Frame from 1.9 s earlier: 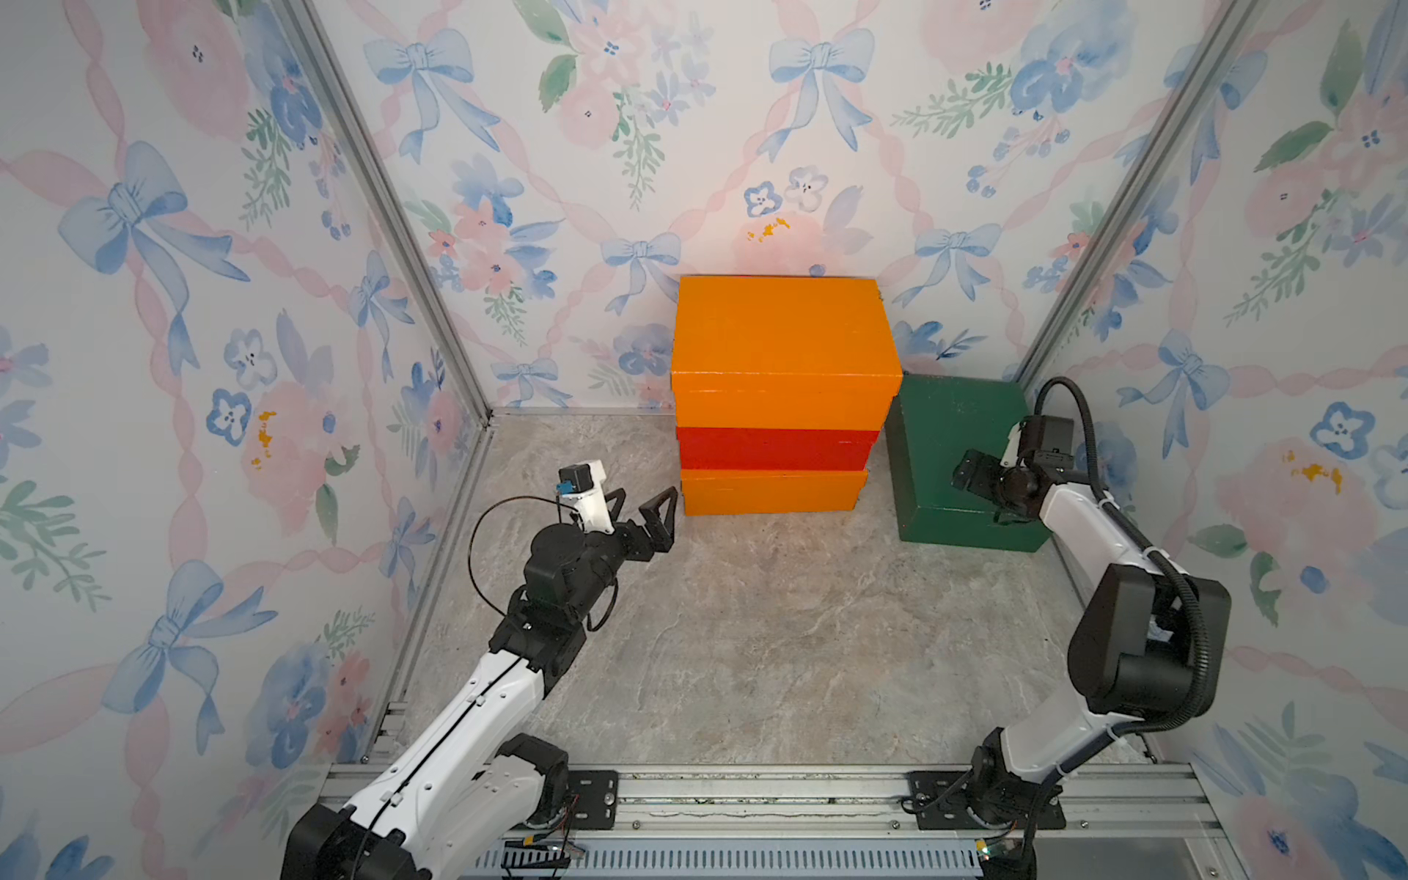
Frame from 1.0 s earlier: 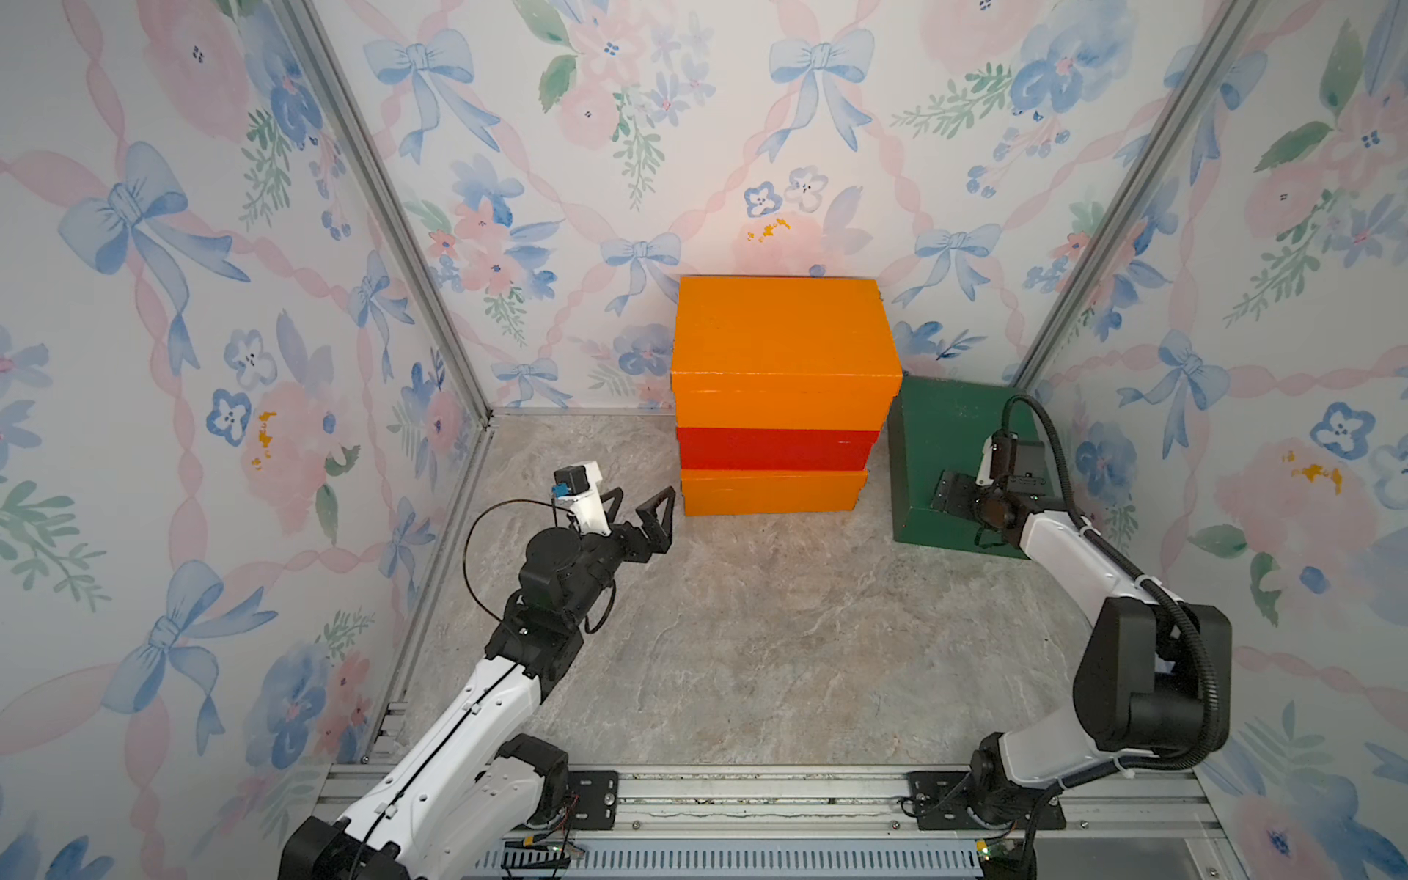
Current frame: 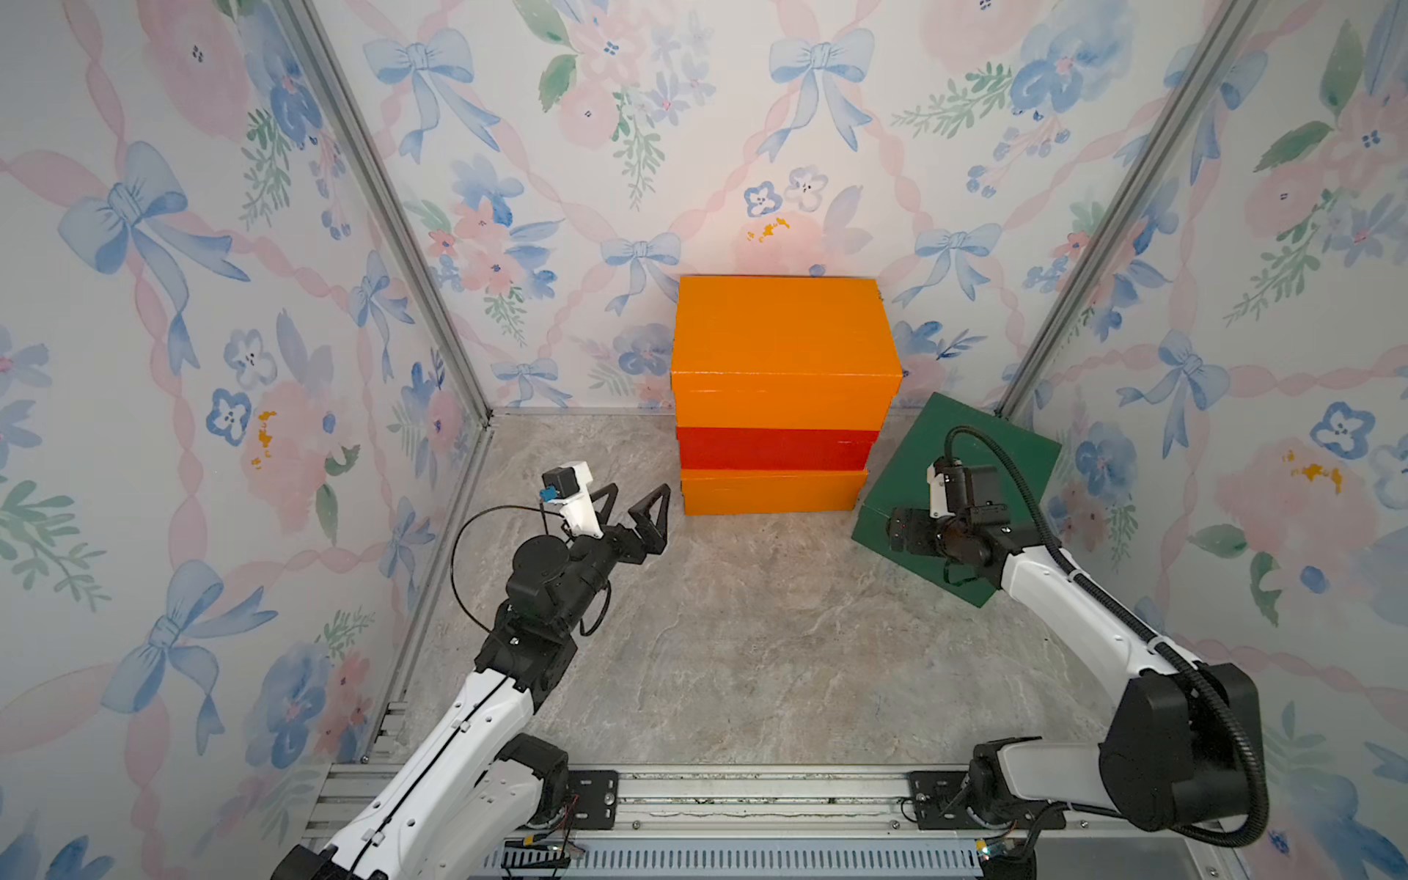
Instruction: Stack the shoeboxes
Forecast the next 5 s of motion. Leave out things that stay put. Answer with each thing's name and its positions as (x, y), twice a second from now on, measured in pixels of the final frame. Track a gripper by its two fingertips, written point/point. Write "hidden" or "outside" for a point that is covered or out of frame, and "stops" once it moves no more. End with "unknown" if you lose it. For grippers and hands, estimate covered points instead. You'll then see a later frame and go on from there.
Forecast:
green shoebox: (957, 497) (957, 530) (944, 563) (908, 585) (865, 588) (822, 590) (790, 592) stops
robot's left gripper: (616, 486)/(666, 488) (614, 487)/(664, 488) (613, 489)/(663, 490) (609, 488)/(660, 490) (603, 483)/(654, 486) (592, 479)/(644, 482) (598, 478)/(650, 481) (659, 501)/(703, 504) (673, 538)/(717, 536) (676, 560)/(719, 557) (682, 567)/(724, 565)
robot's right gripper: (888, 528)/(943, 533) (853, 545)/(907, 543) (807, 568)/(859, 558) (763, 584)/(813, 568) (698, 585)/(747, 566) (644, 590)/(691, 568) (674, 569)/(722, 545) (851, 516)/(908, 522) (876, 571)/(926, 589) (860, 581)/(905, 600) (847, 571)/(885, 588)

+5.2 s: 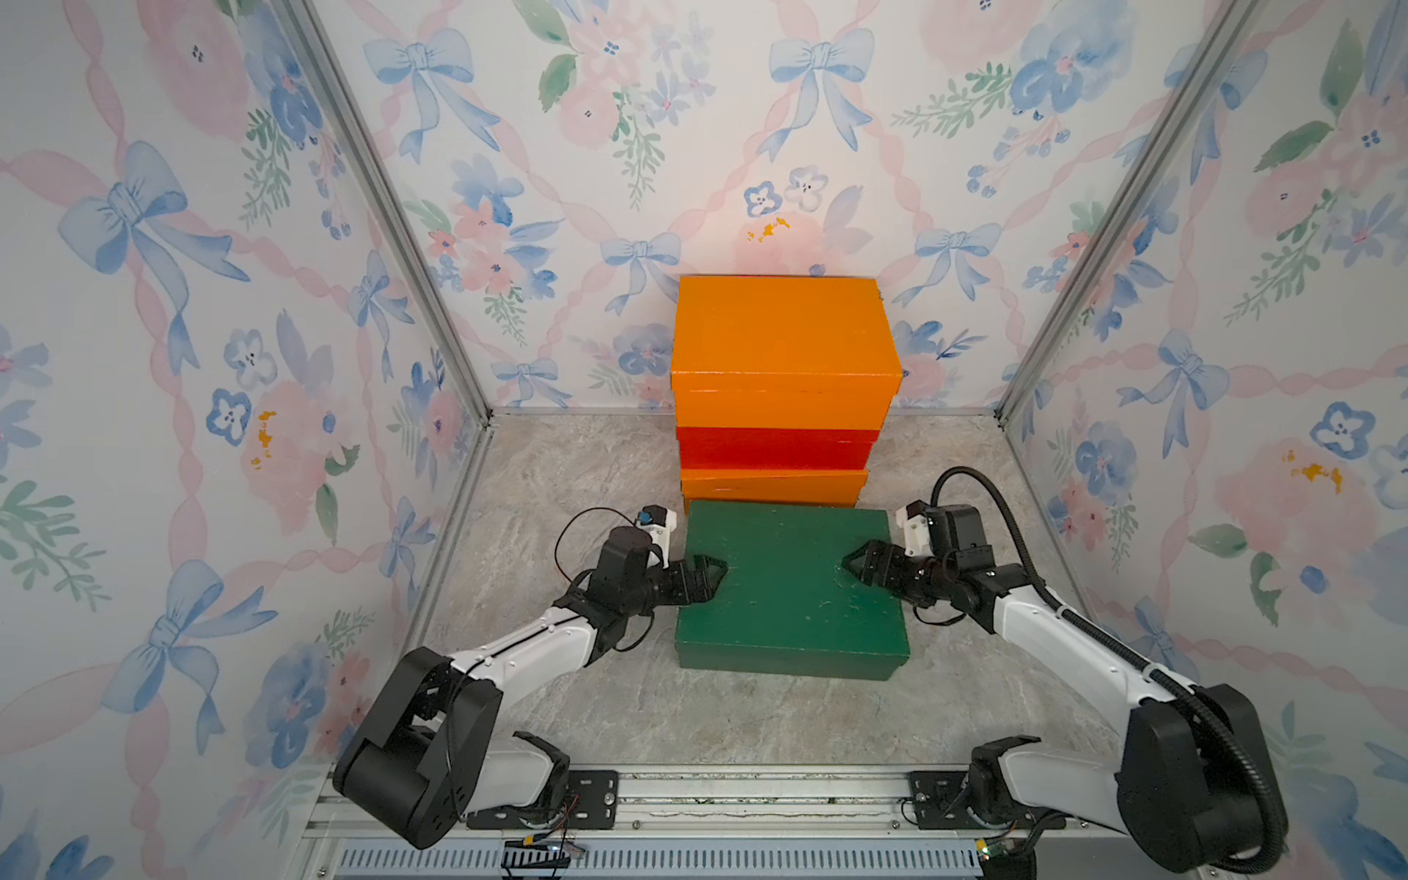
green shoebox: (790, 587) (788, 583) (789, 582) (791, 583) (792, 583) (792, 581) (792, 579) (780, 581) (769, 577) (767, 564) (773, 545)
robot's left gripper: (683, 571)/(726, 568) (681, 573)/(724, 570) (684, 571)/(726, 568) (683, 572)/(725, 570) (684, 580)/(726, 578) (688, 583)/(729, 581) (690, 582)/(730, 580) (681, 578)/(722, 574) (670, 574)/(713, 570) (665, 568)/(709, 564) (666, 547)/(708, 545)
robot's right gripper: (845, 563)/(882, 580) (836, 545)/(870, 562) (855, 549)/(898, 561) (868, 571)/(915, 581) (852, 576)/(893, 589) (847, 574)/(884, 587) (848, 570)/(880, 581) (839, 577)/(871, 586) (830, 582)/(863, 589) (829, 571)/(863, 576) (838, 551)/(874, 554)

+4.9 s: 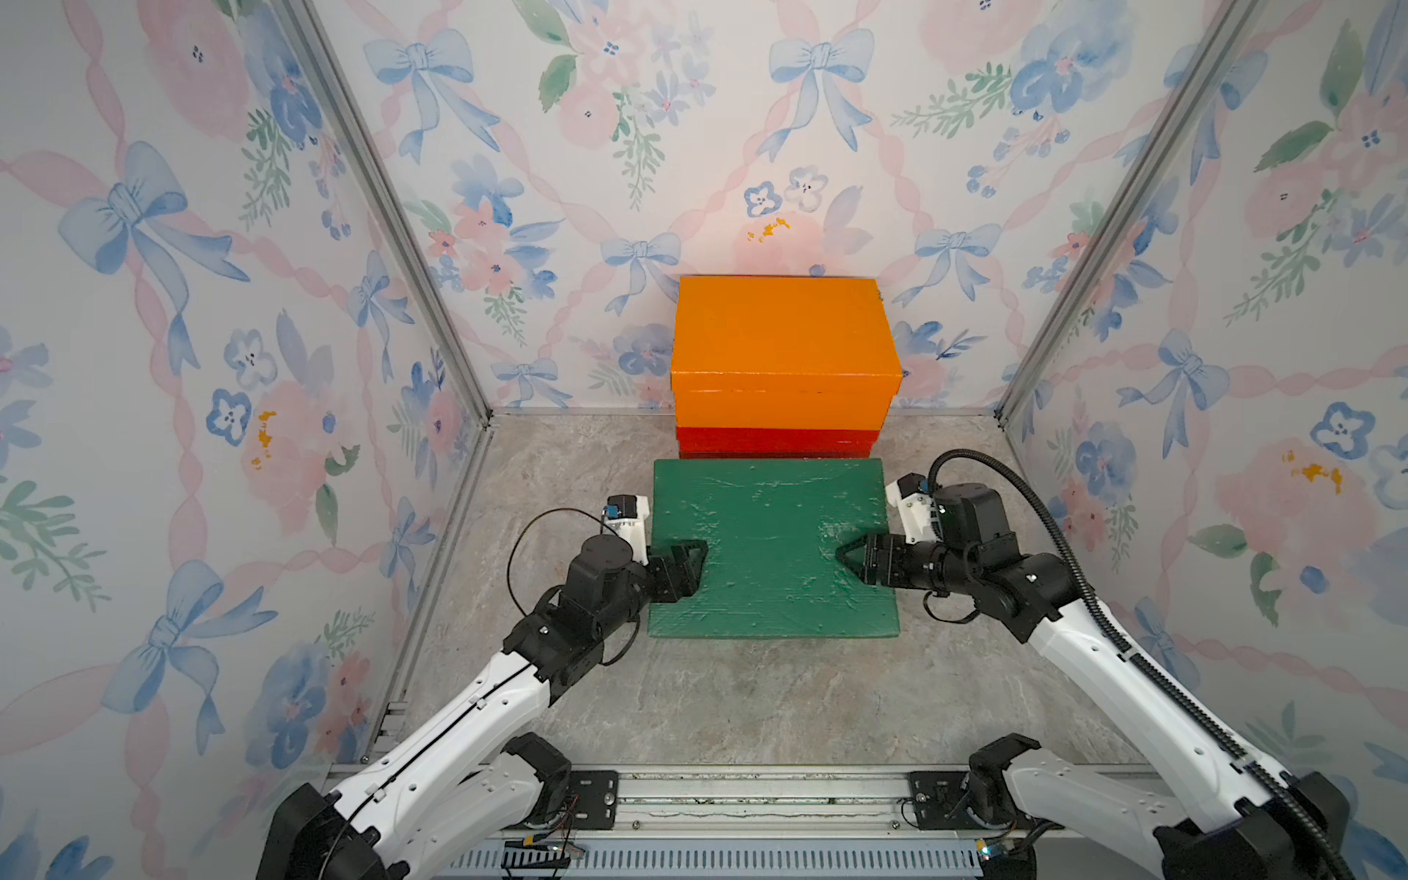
green shoebox: (772, 550) (778, 523) (790, 494) (798, 457) (808, 415) (818, 374) (810, 339) (811, 313) (810, 285) (810, 272) (803, 268)
robot's left gripper: (666, 550)/(708, 548) (665, 522)/(710, 521) (668, 495)/(717, 496) (671, 456)/(723, 457) (674, 412)/(730, 413) (683, 373)/(742, 371) (680, 344)/(738, 340) (683, 317)/(739, 312) (681, 285)/(736, 278) (684, 275)/(736, 267) (681, 271)/(732, 263)
robot's right gripper: (837, 554)/(872, 558) (846, 531)/(884, 532) (860, 506)/(899, 505) (873, 463)/(916, 460) (886, 426)/(929, 425) (893, 390)/(934, 394) (888, 345)/(928, 353) (890, 315)/(930, 326) (889, 287)/(928, 299) (888, 271)/(927, 284) (882, 267)/(919, 282)

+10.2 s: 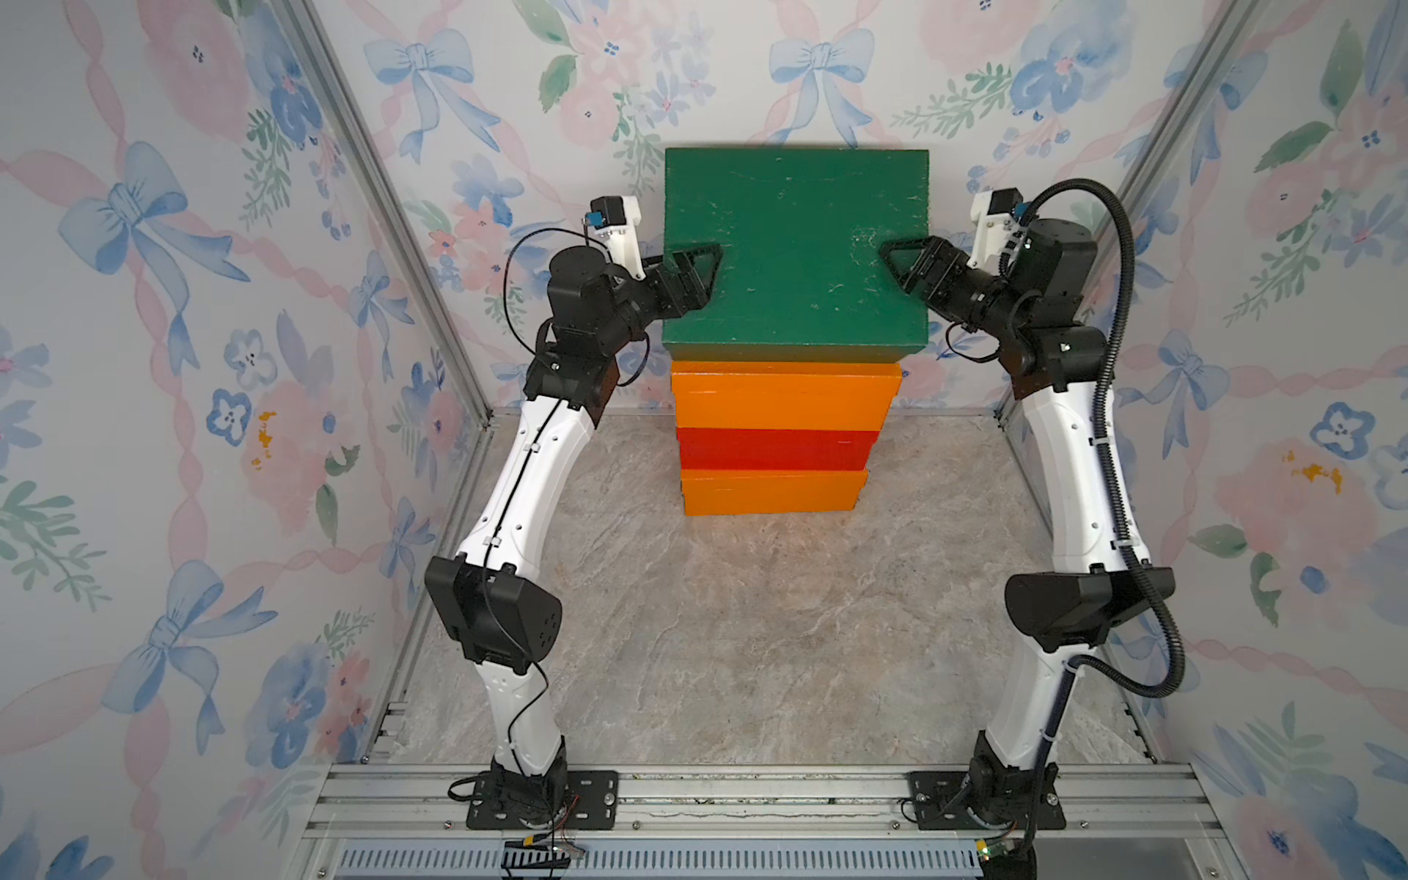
green shoebox: (794, 260) (794, 262) (796, 284) stops
robot's left gripper: (671, 259)/(718, 250) (665, 260)/(711, 250) (652, 267)/(695, 256) (659, 269)/(701, 259) (669, 285)/(712, 276) (667, 291)/(710, 282) (664, 294)/(708, 285) (664, 294)/(708, 286) (654, 292)/(698, 283) (639, 305)/(684, 295) (601, 348)/(655, 340)
robot's right gripper: (884, 248)/(913, 269) (891, 249)/(919, 272) (905, 246)/(933, 271) (891, 268)/(921, 293) (886, 271)/(916, 294) (877, 273)/(908, 295) (874, 282)/(906, 303) (873, 284)/(905, 305) (879, 282)/(911, 303) (905, 292)/(937, 316) (931, 332)/(964, 355)

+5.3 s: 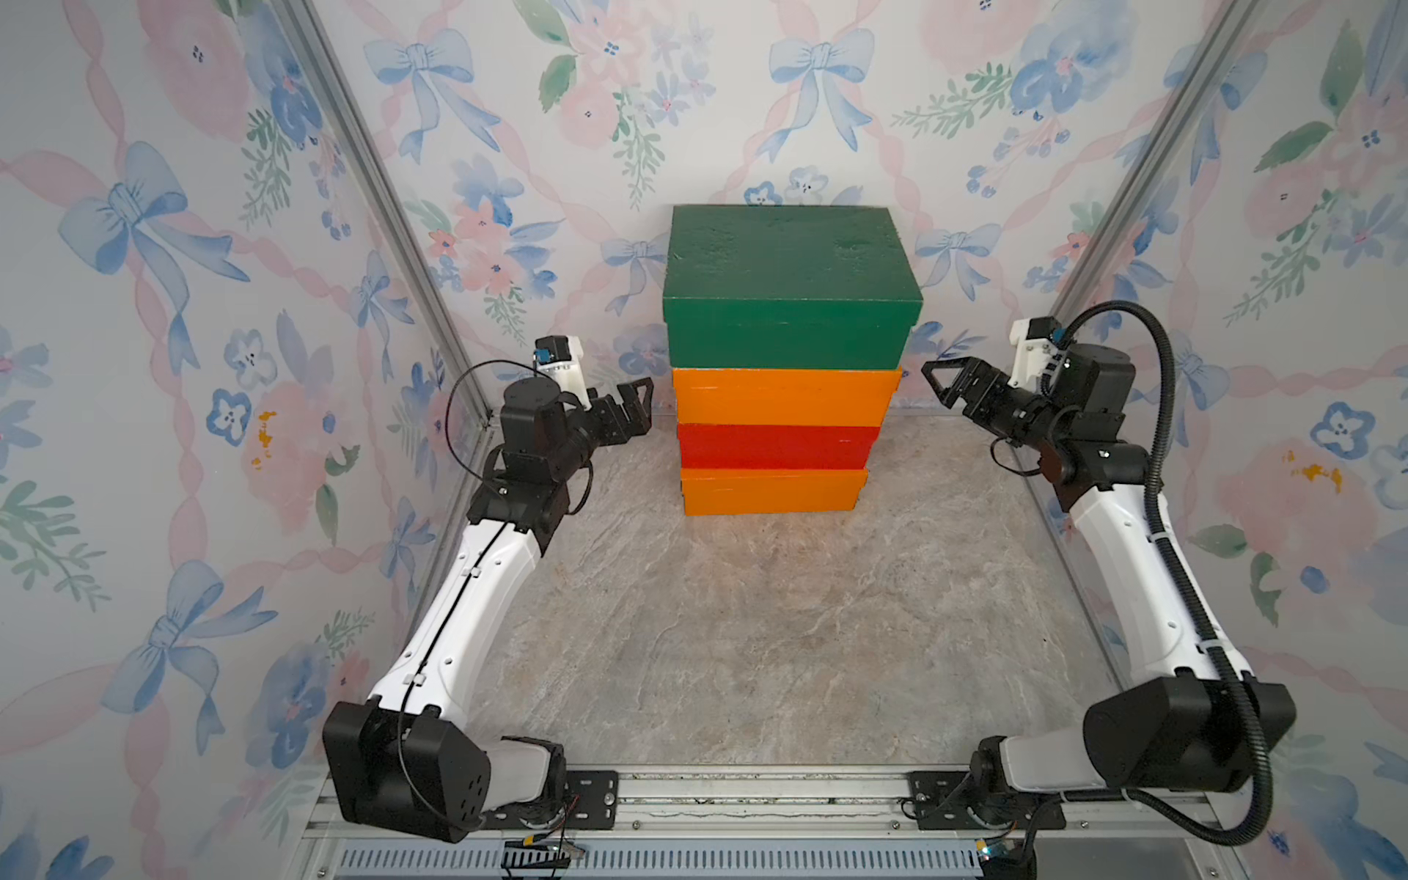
robot's left gripper: (595, 392)/(649, 382) (588, 462)/(642, 455) (580, 523)/(639, 519) (560, 546)/(620, 540) (548, 556)/(609, 548) (542, 579)/(603, 572) (543, 584)/(602, 576) (532, 574)/(592, 561) (537, 564)/(596, 553) (538, 557)/(598, 547) (538, 552)/(598, 542)
robot's right gripper: (929, 367)/(963, 389) (921, 433)/(964, 450) (908, 496)/(958, 505) (911, 542)/(967, 546) (929, 554)/(988, 562) (936, 568)/(995, 578) (942, 562)/(1001, 573) (940, 552)/(999, 564) (940, 543)/(999, 555) (941, 537)/(999, 551) (934, 528)/(991, 541)

